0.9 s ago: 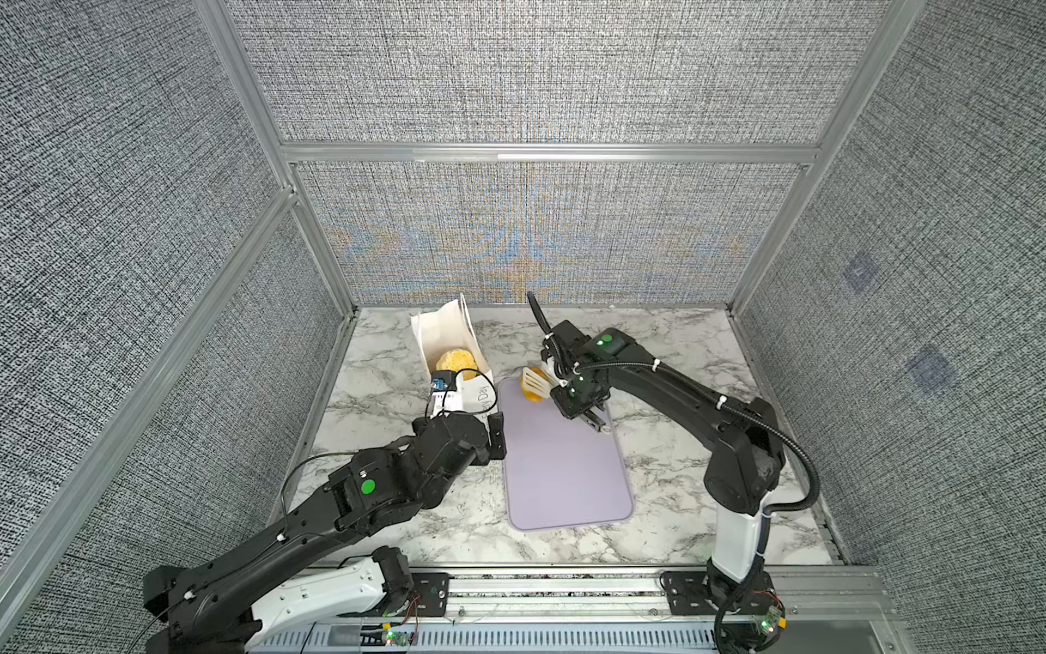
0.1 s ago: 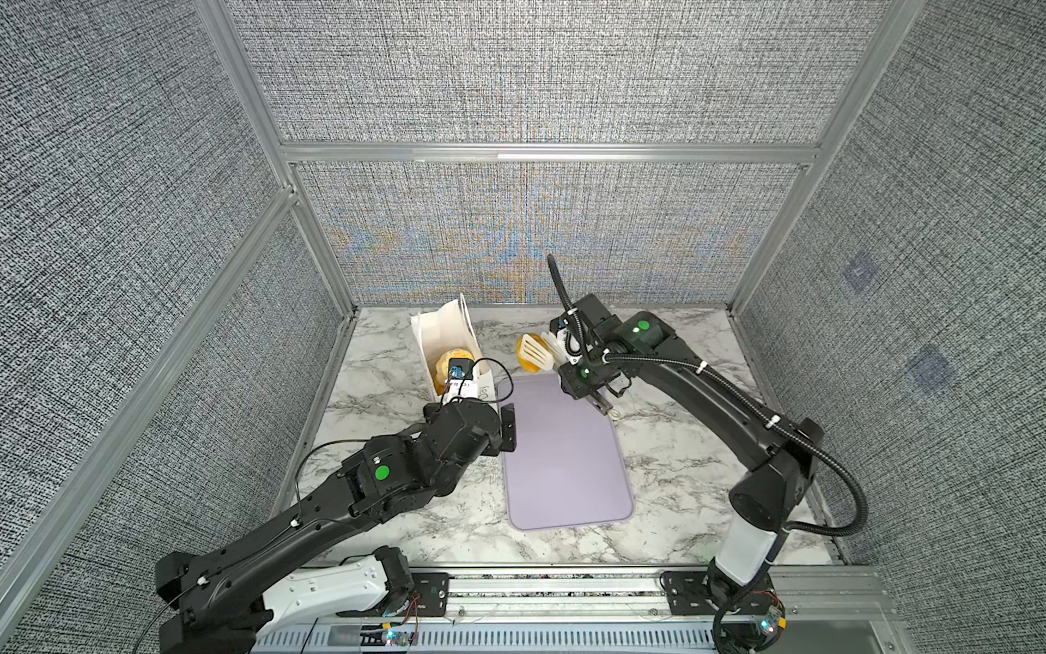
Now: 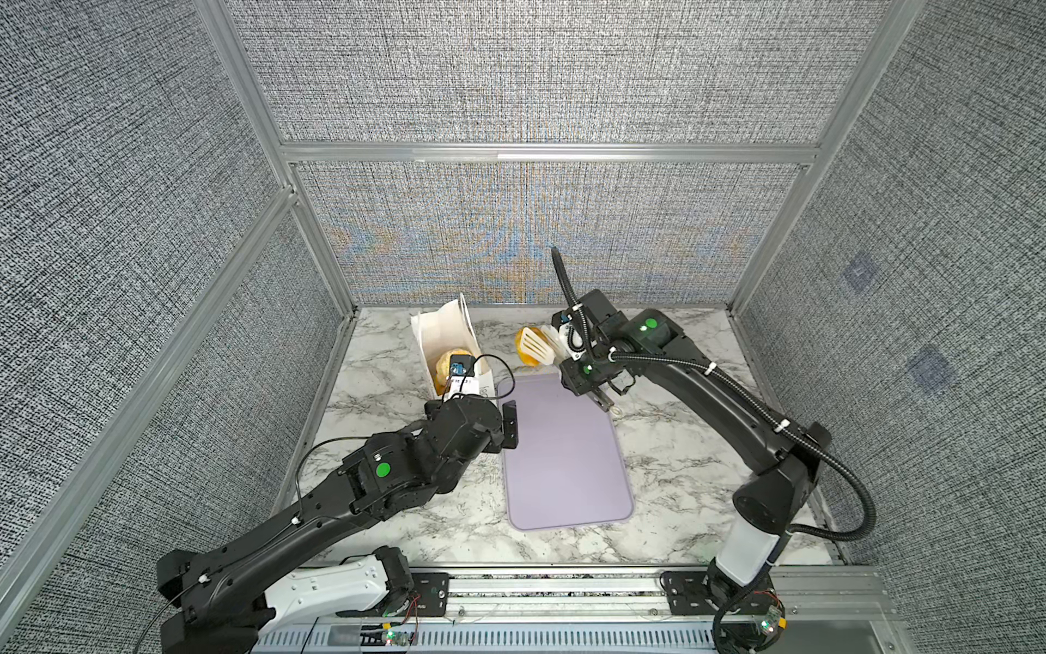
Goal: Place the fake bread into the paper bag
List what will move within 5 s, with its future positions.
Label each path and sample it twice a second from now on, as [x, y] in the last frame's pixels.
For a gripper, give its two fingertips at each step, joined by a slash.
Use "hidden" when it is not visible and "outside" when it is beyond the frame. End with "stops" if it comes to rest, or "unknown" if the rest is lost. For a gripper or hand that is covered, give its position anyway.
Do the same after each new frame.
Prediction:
orange-yellow fake bread: [531, 345] [525, 311] [495, 296] [459, 305] [445, 327] [456, 340] [458, 358] stops
metal tongs with white tips: [569, 368] [565, 338] [547, 330] [521, 337] [506, 350] [507, 358] [508, 361] [515, 352] [559, 351] [608, 355] [652, 384]
left gripper: [431, 404]/[510, 402] [435, 381]/[512, 379] [407, 356]/[480, 355] [370, 355]/[444, 351] [351, 368]/[426, 363] [355, 375]/[430, 371] [356, 380]/[430, 376] [359, 378]/[434, 375] [355, 380]/[431, 376] [348, 384]/[427, 378] [340, 397]/[422, 386]
right gripper: [567, 381]/[580, 368] [562, 355]/[577, 340] [539, 346]/[557, 330] [513, 354]/[532, 337] [500, 368]/[517, 351] [502, 374]/[518, 358] [502, 376]/[522, 358] [508, 371]/[532, 350] [551, 370]/[580, 352] [598, 372]/[632, 358] [639, 389]/[674, 383]

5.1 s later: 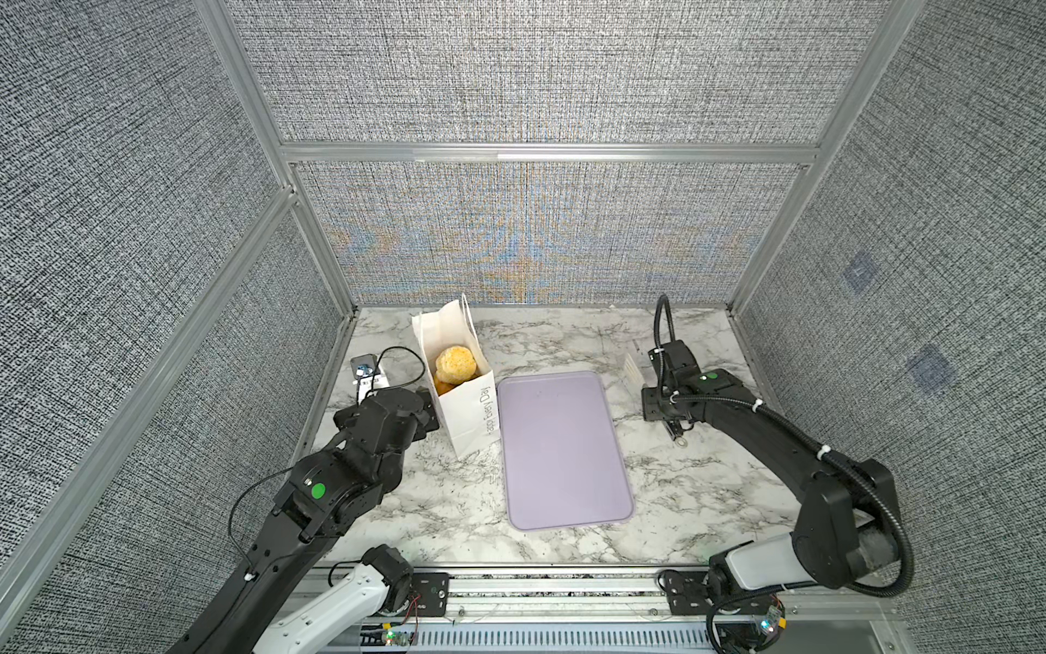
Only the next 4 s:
metal tongs with white tips: [657, 389] [656, 397] [654, 405] stops
left gripper: [342, 402]/[425, 391] [346, 408]/[426, 395] [350, 414]/[426, 400] [349, 435]/[425, 416] [348, 436]/[420, 412] [346, 439]/[411, 414] [350, 429]/[411, 409] [357, 416]/[415, 402] [364, 402]/[418, 394]
right gripper: [644, 394]/[678, 387] [641, 402]/[676, 396] [638, 410]/[674, 405] [636, 411]/[676, 407] [651, 408]/[695, 404] [667, 411]/[713, 409] [671, 409]/[718, 409] [672, 405]/[720, 406] [673, 401]/[722, 404]

